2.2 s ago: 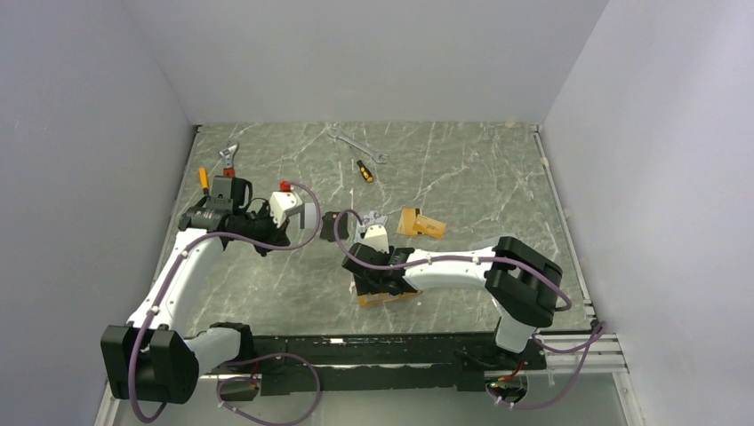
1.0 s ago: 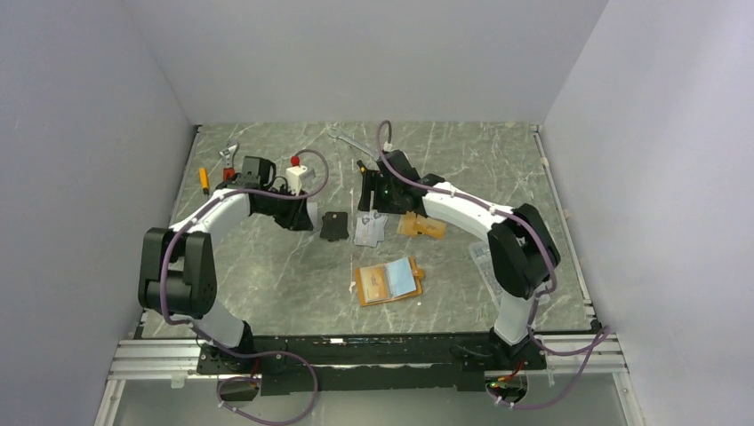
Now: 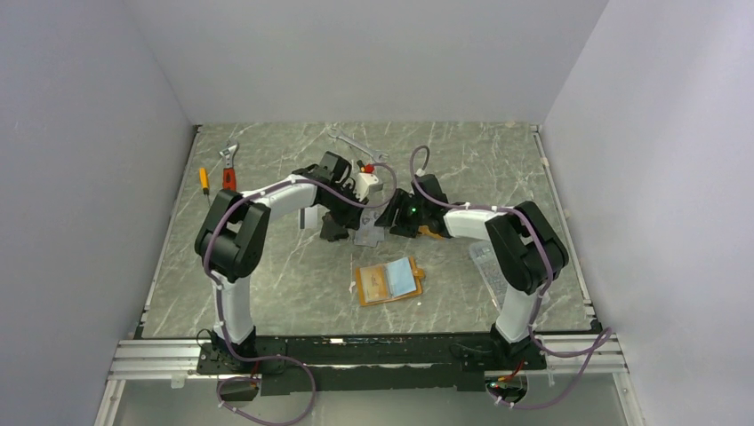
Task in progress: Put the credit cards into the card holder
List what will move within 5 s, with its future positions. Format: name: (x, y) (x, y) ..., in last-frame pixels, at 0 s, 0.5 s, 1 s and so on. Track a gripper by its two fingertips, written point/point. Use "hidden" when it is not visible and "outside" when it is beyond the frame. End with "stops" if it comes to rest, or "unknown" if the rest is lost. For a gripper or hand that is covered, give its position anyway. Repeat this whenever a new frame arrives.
silver credit card: (369, 232) (369, 232) (369, 232) (368, 231) (367, 226) (368, 218) (365, 221) (353, 228) (344, 227) (343, 229) (349, 234)
robot's left gripper: (357, 225)/(358, 228) (356, 230)/(357, 231) (358, 232)/(358, 233) (358, 232)/(358, 232) (357, 228)/(357, 228) (339, 186)/(353, 209) (339, 213)/(344, 225) (344, 216)/(345, 224) stops
robot's right gripper: (377, 223)/(390, 230) (371, 220)/(380, 226) (369, 224)/(378, 231) (369, 227)/(372, 230) (367, 233)/(368, 233) (374, 223)/(374, 223) (371, 226)/(371, 225) (353, 231)/(353, 230) stops

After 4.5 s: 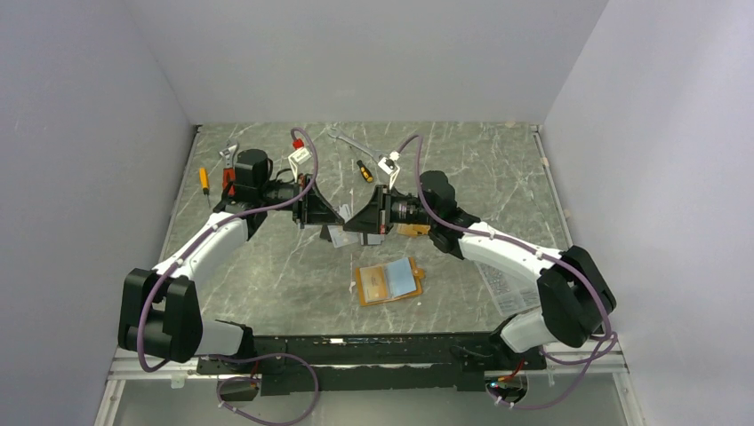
silver credit card: (343, 229) (350, 234) (393, 252) (421, 266) (419, 272) (418, 273) (419, 267) stops
robot's left gripper: (343, 222)/(343, 222) (343, 218)/(343, 224) (357, 261)/(361, 274) (369, 285)/(369, 301) (369, 284)/(368, 300) (365, 278)/(365, 294) (361, 273)/(361, 293) (352, 256)/(354, 273) (351, 260)/(353, 275) stops
robot's right gripper: (344, 225)/(345, 225) (351, 230)/(351, 230) (412, 265)/(412, 265) (423, 266)/(423, 266) (419, 267)/(419, 267) (421, 273)/(421, 273) (420, 269)/(420, 270) stops

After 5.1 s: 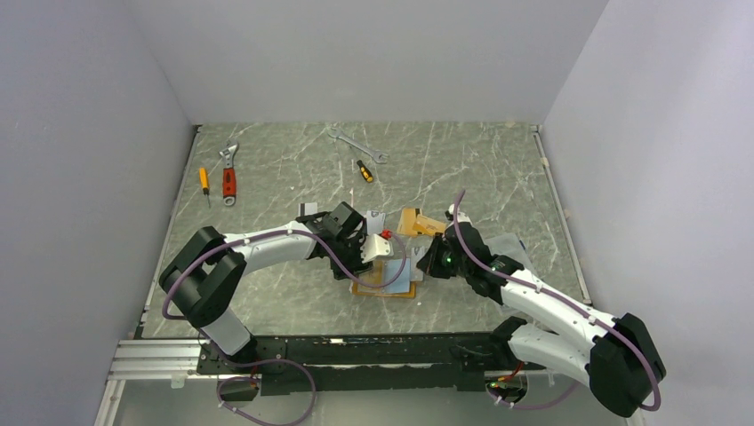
silver credit card: (417, 264) (415, 264) (410, 265) (405, 267) (406, 266) (408, 260) (410, 264) (410, 267) (407, 271) (401, 269) (378, 275)
robot's right gripper: (419, 263)/(419, 264) (416, 265)/(417, 265) (412, 267)/(412, 267) (406, 268)/(406, 268) (407, 269)/(407, 269) (408, 259)/(408, 259) (413, 267)/(413, 267) (412, 269)/(412, 269) (409, 270)/(409, 270) (402, 267)/(402, 267) (385, 276)/(386, 276)

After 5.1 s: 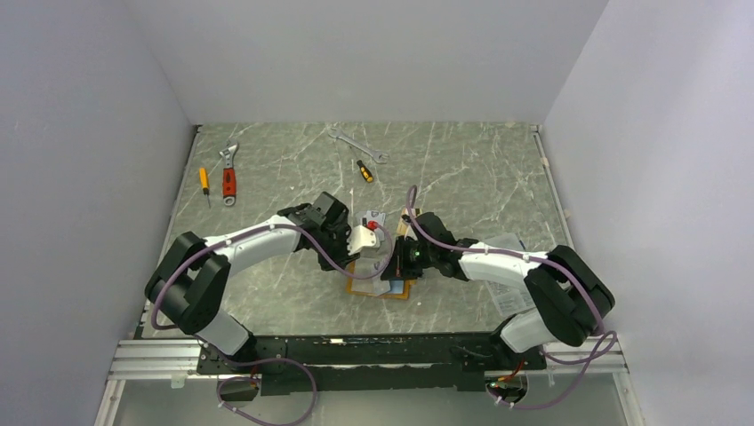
robot's left gripper: (343, 262)/(344, 269) (344, 269)/(344, 276) (353, 272)/(353, 279) (359, 277)/(359, 284) (359, 286)/(359, 293) stops
robot's right gripper: (382, 276)/(382, 276) (384, 273)/(384, 273) (392, 272)/(393, 272) (400, 275)/(401, 275) (400, 274)/(401, 274) (400, 271)/(400, 272) (397, 275)/(397, 275) (397, 279)/(397, 279) (398, 283)/(398, 283) (394, 282)/(394, 282) (390, 282)/(390, 282)

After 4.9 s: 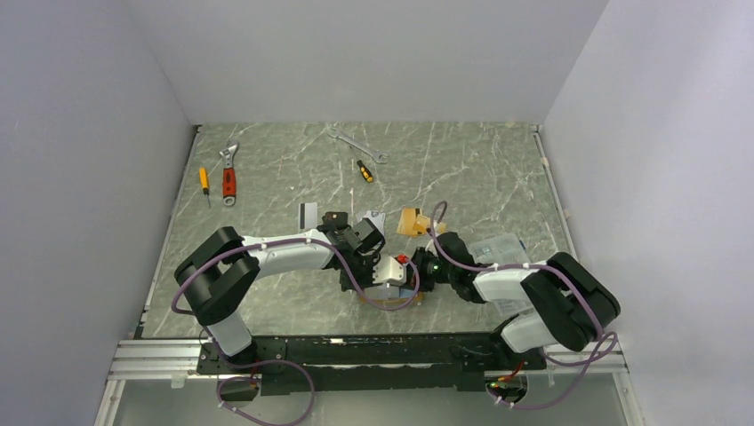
robot's left gripper: (360, 288)/(360, 291) (360, 288)/(360, 291) (347, 264)/(347, 268) (314, 239)/(315, 242) (280, 236)/(282, 238) (276, 241)/(278, 243) (272, 244)/(275, 247) (273, 246)/(275, 249) (273, 246)/(275, 249) (272, 239)/(276, 244) (299, 221)/(303, 224)
robot's right gripper: (392, 283)/(392, 283) (380, 280)/(390, 284) (376, 279)/(394, 285) (371, 283)/(398, 285) (366, 290)/(395, 284) (368, 290)/(394, 284) (363, 288)/(391, 280) (367, 288)/(391, 281) (369, 287)/(393, 280) (365, 260)/(393, 256) (346, 223)/(367, 224)

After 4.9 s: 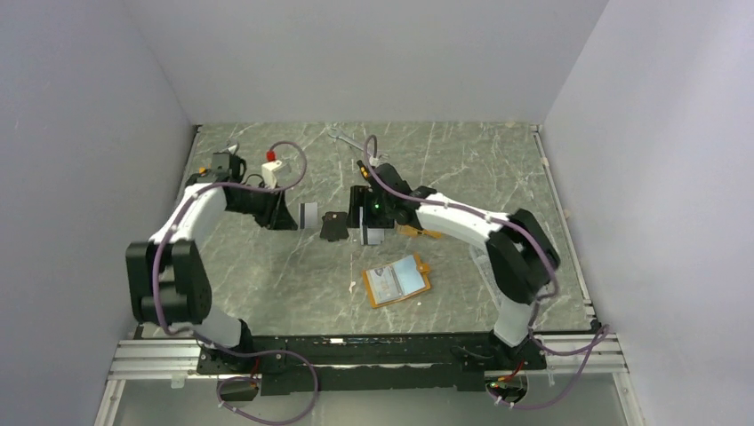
robot's left gripper: (294, 223)/(297, 226) (320, 222)/(325, 223) (321, 224)/(328, 227) (323, 223)/(326, 224) (323, 223)/(325, 224) (323, 224)/(325, 224) (323, 224)/(327, 226) (304, 201)/(322, 211) (327, 224)/(337, 234) (336, 230)/(338, 235) (334, 229)/(334, 232)
robot's right gripper: (347, 224)/(369, 225) (338, 215)/(354, 217) (339, 217)/(355, 221) (338, 216)/(351, 220) (337, 221)/(347, 225) (334, 222)/(342, 226) (335, 225)/(335, 226) (336, 224)/(336, 224) (344, 226)/(345, 226) stops

